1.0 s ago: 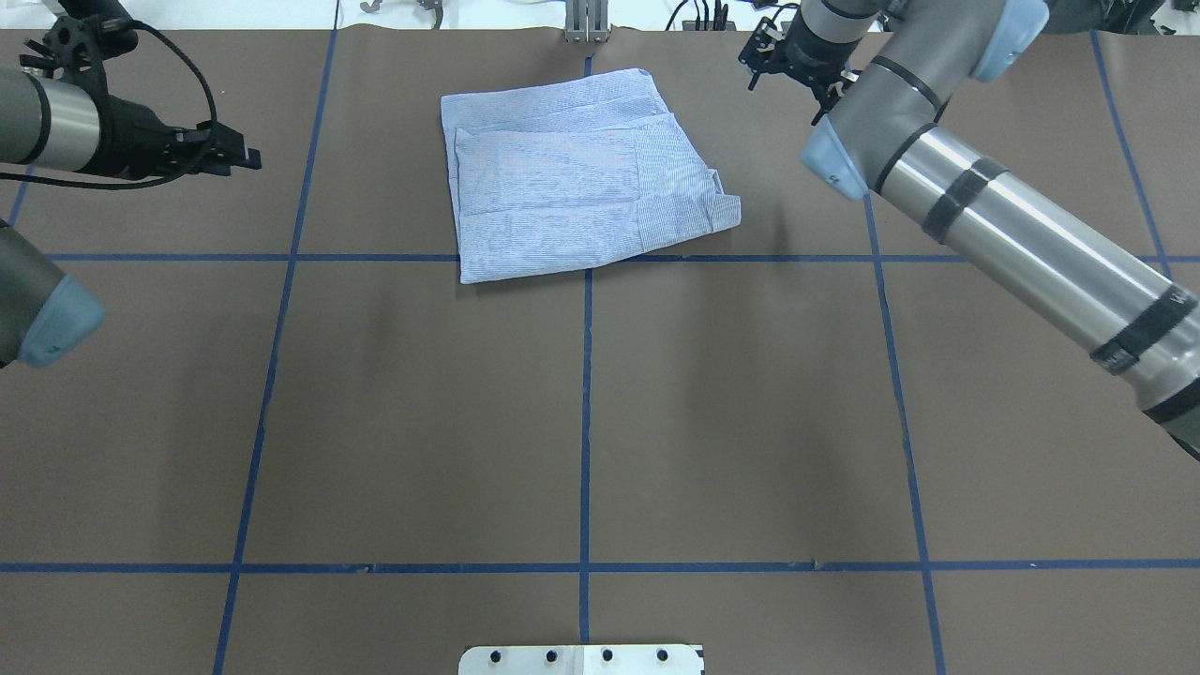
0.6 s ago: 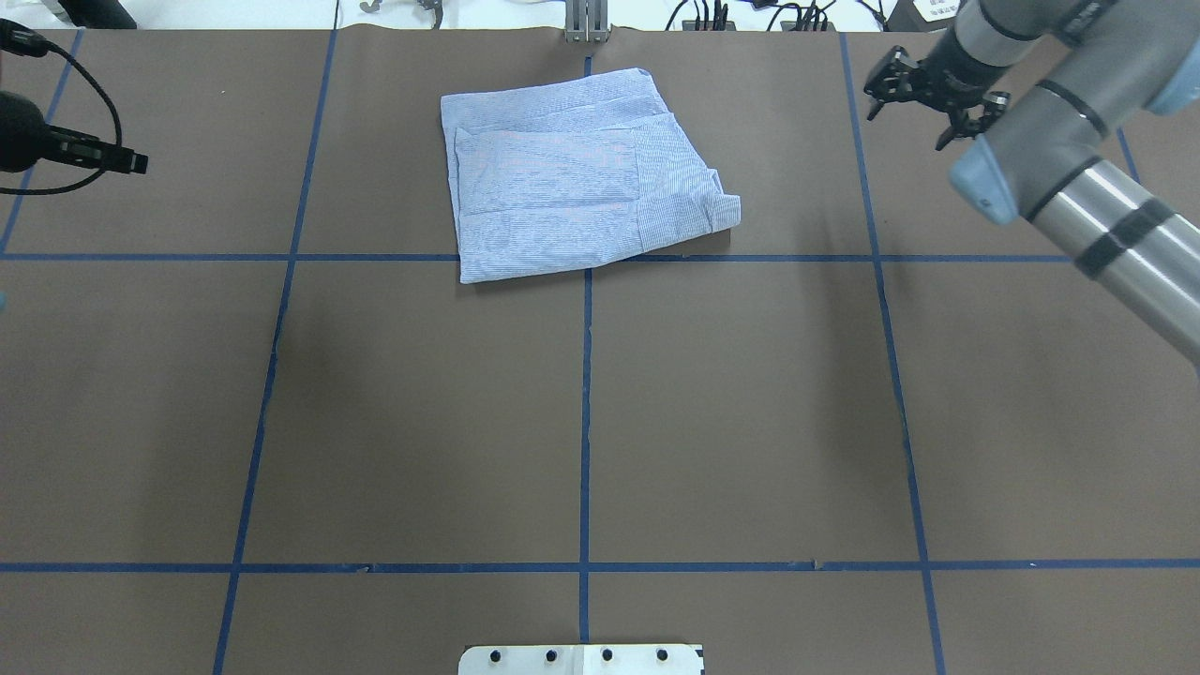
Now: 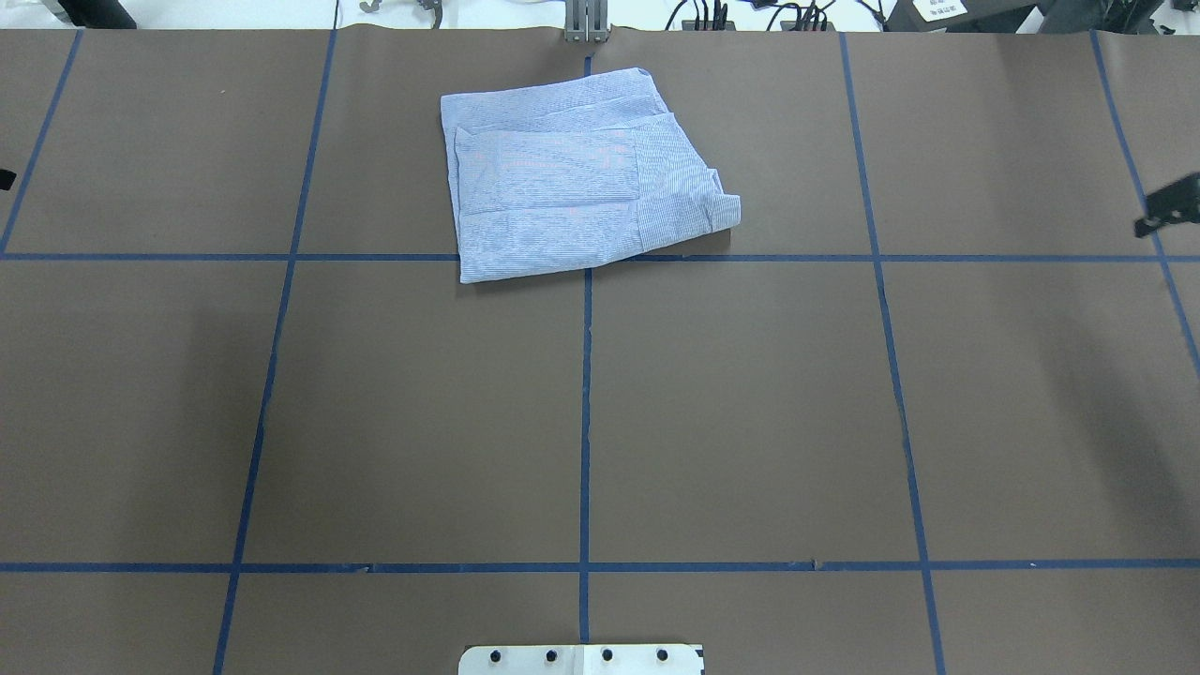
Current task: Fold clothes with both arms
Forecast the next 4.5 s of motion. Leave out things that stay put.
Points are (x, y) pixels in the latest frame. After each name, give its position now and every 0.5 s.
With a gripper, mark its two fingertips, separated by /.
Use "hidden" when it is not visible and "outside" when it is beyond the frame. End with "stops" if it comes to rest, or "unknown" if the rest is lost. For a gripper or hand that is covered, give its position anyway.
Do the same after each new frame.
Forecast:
robot's left gripper: outside/(13, 180) outside outside outside outside outside outside outside outside outside
robot's right gripper: (1131, 228)/outside outside outside outside outside outside outside outside outside outside

